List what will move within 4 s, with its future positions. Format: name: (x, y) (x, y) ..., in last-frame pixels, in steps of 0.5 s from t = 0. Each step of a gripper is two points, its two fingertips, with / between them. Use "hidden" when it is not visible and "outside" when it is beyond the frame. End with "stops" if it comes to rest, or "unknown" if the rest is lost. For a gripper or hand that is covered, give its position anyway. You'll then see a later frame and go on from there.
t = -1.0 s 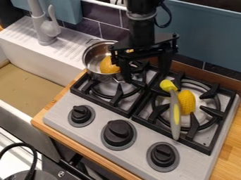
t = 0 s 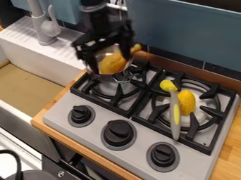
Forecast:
small steel pot: (108, 62) (108, 62) (108, 62) (108, 62) (106, 65) (110, 69) (120, 85) (125, 94) (129, 97)
toy chicken drumstick: (117, 61) (117, 61) (118, 60) (118, 58) (116, 62) (118, 65) (127, 80) (133, 89) (136, 94)
black robot gripper: (96, 73)/(127, 59) (81, 75)/(108, 58) (80, 81)/(104, 64) (85, 88)/(104, 72) (93, 89)/(98, 83) (95, 93)/(99, 87) (104, 110)/(108, 104) (108, 122)/(113, 115) (110, 128)/(114, 120)

